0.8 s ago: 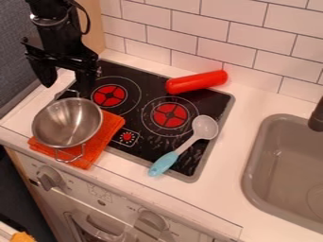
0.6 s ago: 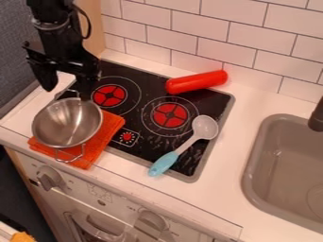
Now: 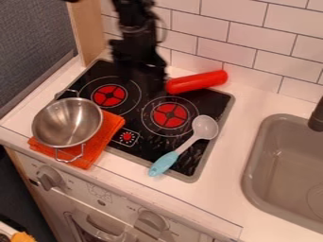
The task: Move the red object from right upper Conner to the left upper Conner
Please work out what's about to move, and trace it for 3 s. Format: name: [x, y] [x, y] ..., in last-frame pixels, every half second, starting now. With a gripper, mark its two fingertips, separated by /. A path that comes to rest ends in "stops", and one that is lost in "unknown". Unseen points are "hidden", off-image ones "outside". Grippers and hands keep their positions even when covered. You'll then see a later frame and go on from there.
red toy sausage: [197, 82] [197, 82] [191, 83] [164, 83] [108, 75] [101, 75] [100, 75]
black robot gripper: [124, 81]/[154, 95] [167, 80]/[189, 91] [174, 82]/[189, 95] [152, 84]/[168, 96] [97, 79]/[116, 88] [86, 82]/[105, 90] [72, 89]/[94, 96]

